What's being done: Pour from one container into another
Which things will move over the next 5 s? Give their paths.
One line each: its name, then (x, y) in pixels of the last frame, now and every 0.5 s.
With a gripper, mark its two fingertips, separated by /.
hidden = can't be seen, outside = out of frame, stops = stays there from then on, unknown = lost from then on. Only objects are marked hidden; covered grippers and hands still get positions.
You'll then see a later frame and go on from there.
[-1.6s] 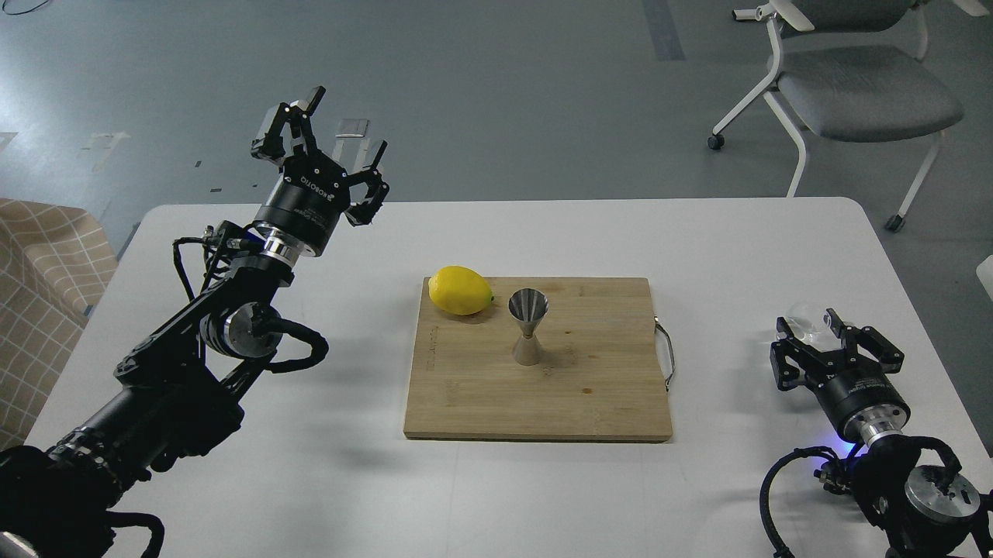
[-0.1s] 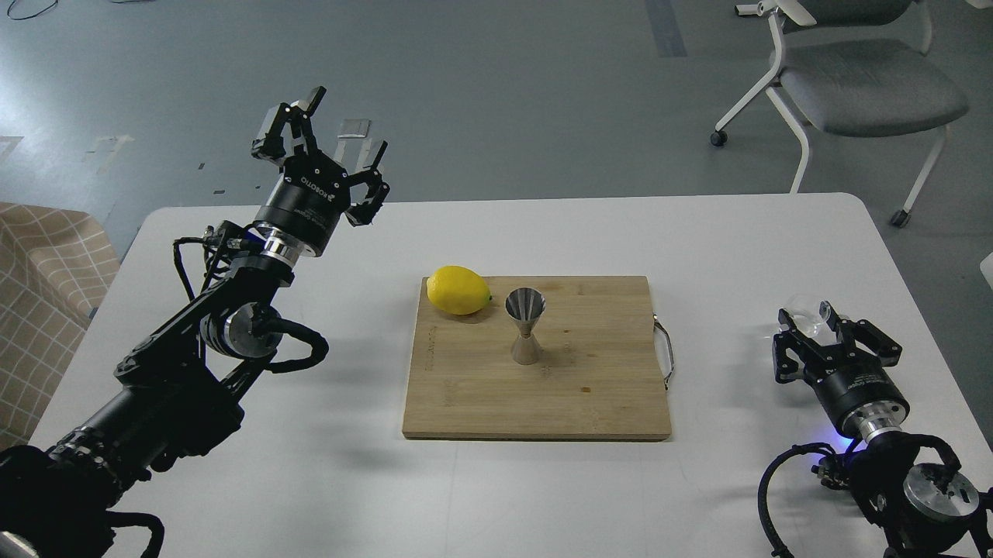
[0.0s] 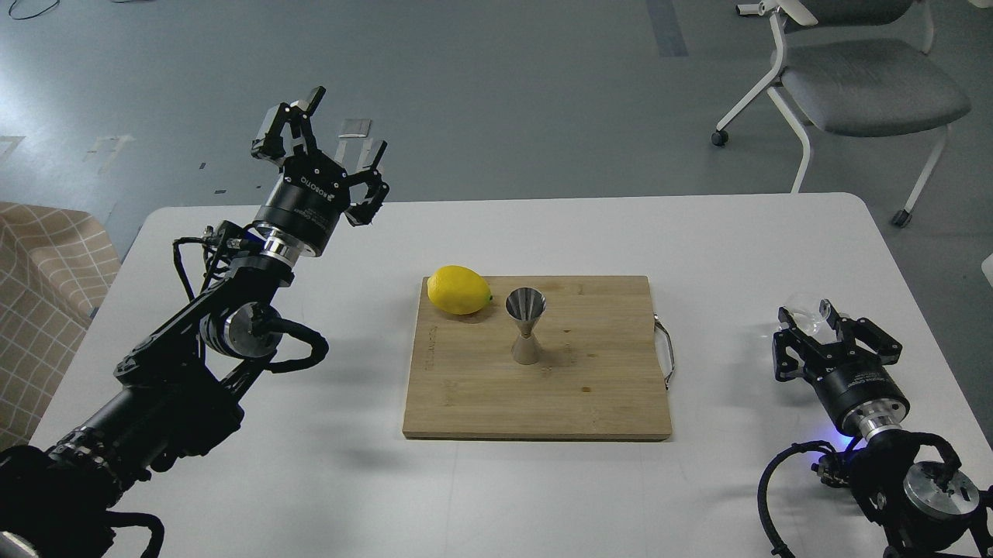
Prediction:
small clear glass cup: (804, 318) (777, 295) (751, 273) (724, 263) (700, 269) (674, 270) (651, 268) (628, 267) (605, 267) (588, 263) (579, 261)
robot's right gripper: (816, 306)/(787, 310) (801, 277)/(776, 282) (755, 253)/(730, 261) (734, 249)/(709, 258) (703, 256)/(679, 266) (668, 263)/(645, 276) (653, 261)/(630, 274) (629, 256)/(607, 271) (609, 260)/(588, 276) (589, 249)/(568, 267) (586, 247)/(565, 266)

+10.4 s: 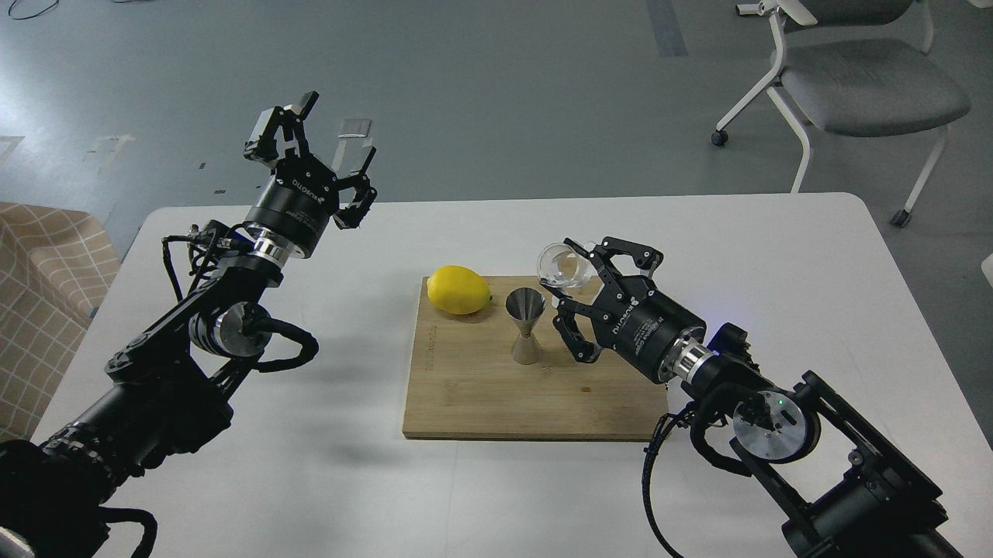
small clear glass cup: (565, 268) (565, 268) (560, 269) (557, 269) (553, 270) (545, 273) (544, 274) (547, 270) stops
robot's right gripper: (564, 248)/(547, 275) (564, 248)/(547, 276) (558, 250)/(542, 278) (554, 249)/(539, 277) (555, 246)/(541, 275) (541, 256)/(529, 285) (542, 255)/(531, 284) (544, 249)/(534, 277) (546, 248)/(537, 277) stops

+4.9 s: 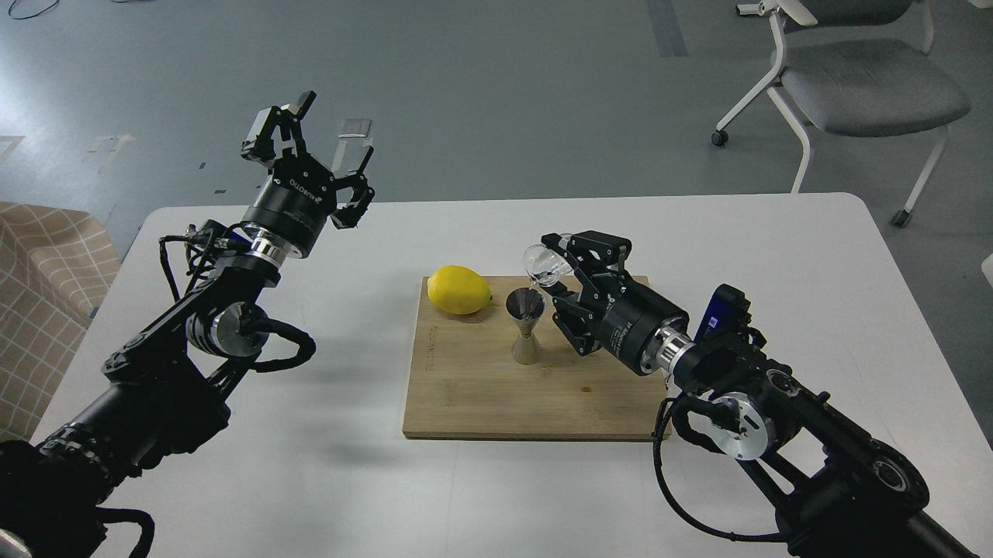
small clear glass cup: (549, 263) (548, 260) (543, 265) (545, 265) (545, 264) (545, 264) (544, 265) (540, 260) (554, 258) (572, 255) (602, 249)
robot's right gripper: (545, 243)/(538, 271) (544, 240)/(538, 268) (538, 245)/(533, 273) (539, 245)/(535, 273) (540, 244)/(536, 271) (538, 244)/(534, 271) (539, 240)/(532, 269) (538, 240)/(529, 269) (555, 238)/(543, 266) (575, 233)/(559, 261) (605, 229)/(583, 256)

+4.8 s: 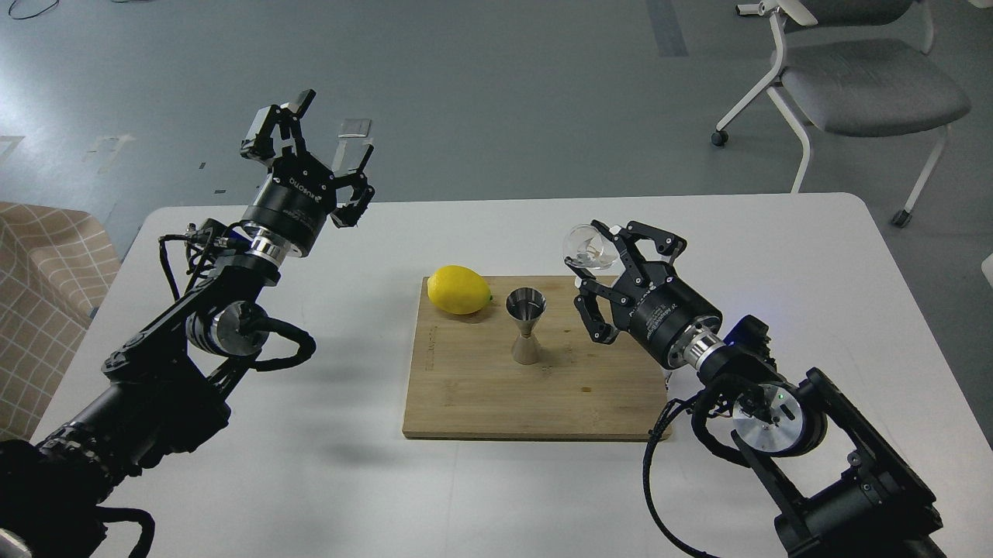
small clear glass cup: (590, 250) (628, 248) (691, 246) (744, 241) (770, 249) (778, 265) (785, 283) (787, 293) (785, 304) stops
robot's right gripper: (594, 229)/(574, 256) (639, 228)/(613, 252) (706, 229)/(675, 245) (757, 229)/(723, 241) (787, 236)/(751, 245) (791, 257)/(756, 263) (801, 272)/(764, 276) (802, 284)/(765, 287) (806, 290)/(763, 293) (806, 293)/(762, 296) (818, 296)/(754, 302)

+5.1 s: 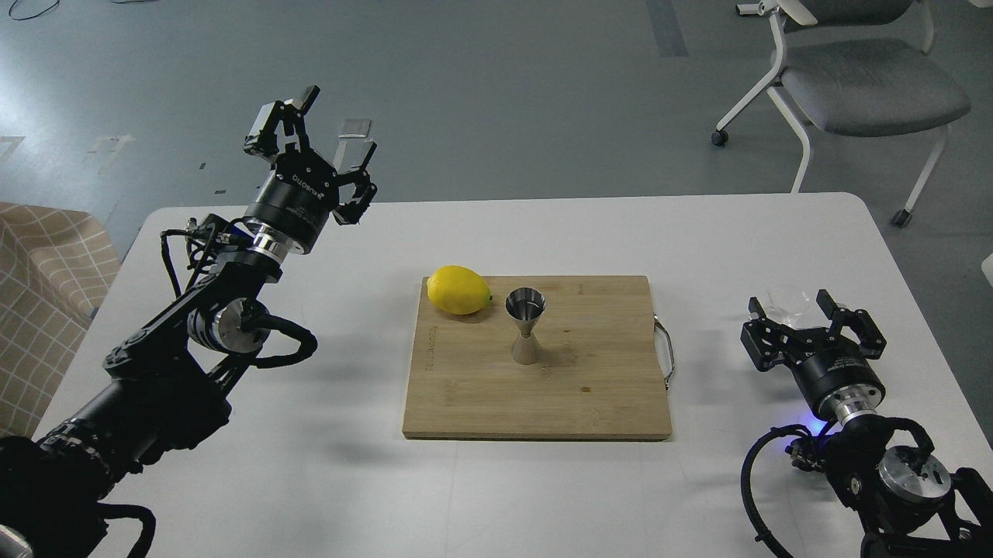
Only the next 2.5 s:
robot's left gripper: (313, 91)/(367, 141) (313, 90)/(366, 140) (316, 78)/(371, 129) (299, 62)/(357, 116) (284, 25)/(346, 83) unknown
robot's right gripper: (818, 297)/(754, 302) (826, 280)/(758, 287) (838, 214)/(760, 244) (839, 145)/(760, 190) (768, 41)/(704, 109) unknown

